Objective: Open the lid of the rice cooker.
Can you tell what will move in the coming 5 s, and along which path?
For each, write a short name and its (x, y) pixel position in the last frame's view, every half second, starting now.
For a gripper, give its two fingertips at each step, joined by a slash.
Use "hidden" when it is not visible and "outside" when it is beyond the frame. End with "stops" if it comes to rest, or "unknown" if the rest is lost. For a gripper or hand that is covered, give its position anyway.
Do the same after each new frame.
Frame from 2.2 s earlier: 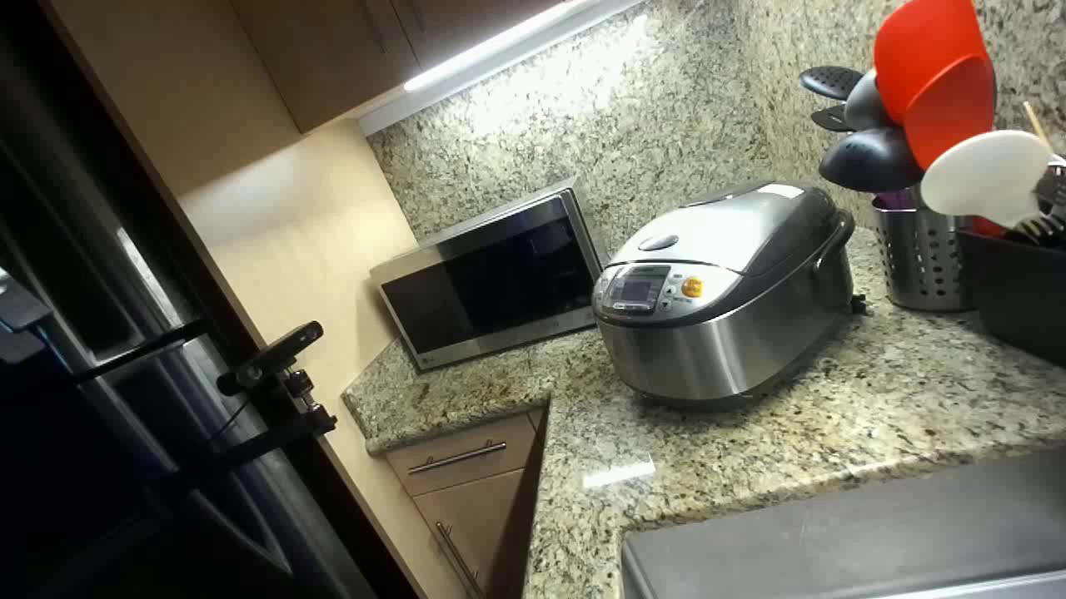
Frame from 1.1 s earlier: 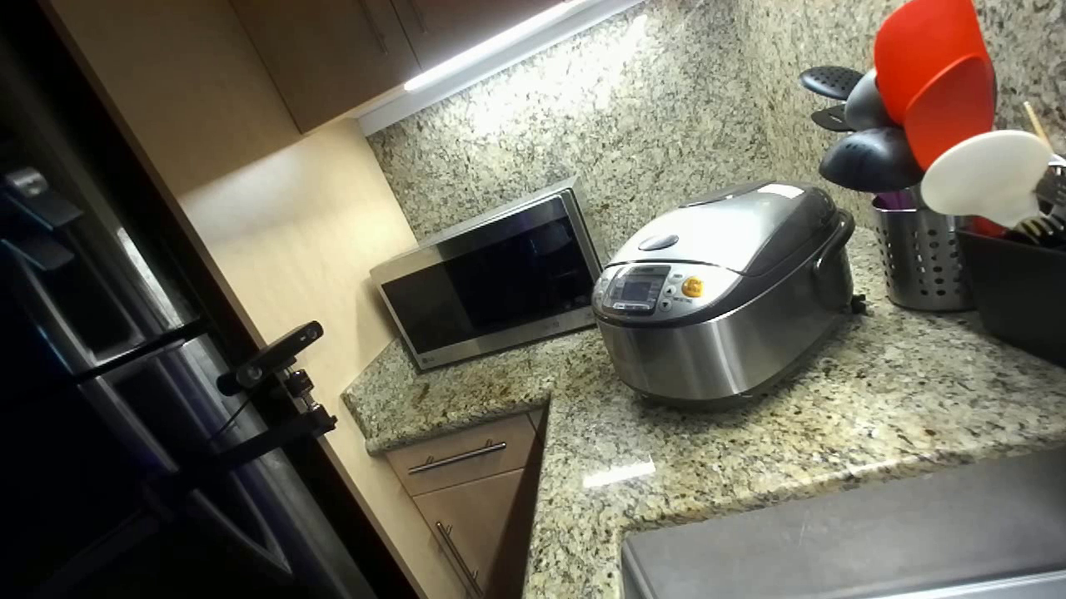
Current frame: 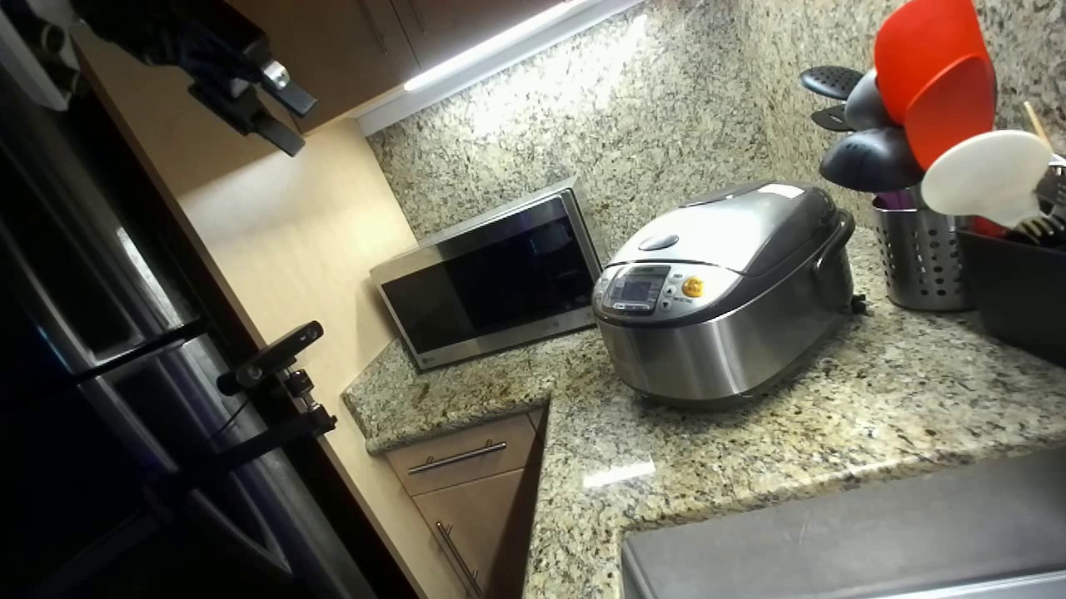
gripper: (310, 109)/(298, 147) (381, 144)/(369, 163) (384, 160)/(379, 166) (385, 160)/(382, 163) (447, 125)/(447, 125) (519, 147)/(518, 147) (572, 173)/(572, 173) (608, 196)/(608, 196) (616, 205)/(615, 205) (615, 221)/(615, 221) (633, 226)/(632, 227)

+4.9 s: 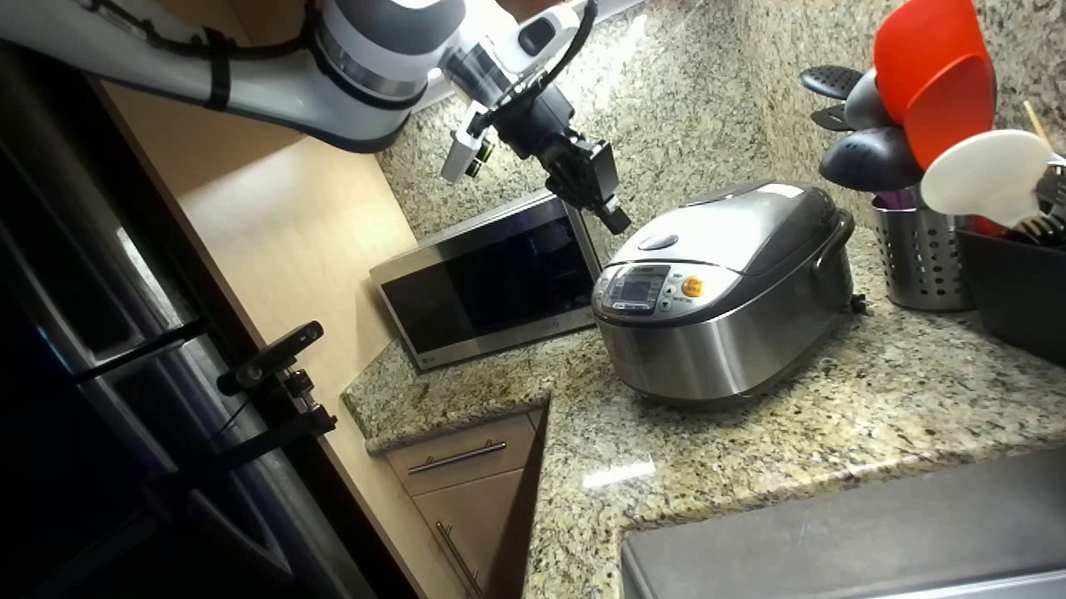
silver rice cooker lid: (726, 230) (726, 230) (726, 230) (726, 229) (726, 228) (719, 197) (711, 156) stops
gripper: (625, 229)/(624, 230) (652, 225)/(651, 225) (665, 229)/(664, 229) (665, 235)/(665, 235) (665, 237)/(665, 237) (655, 188)/(654, 188) (607, 86)/(607, 86) (564, 98)/(564, 98) (551, 188)/(551, 188) (497, 239)/(497, 239) (467, 210)/(467, 210)

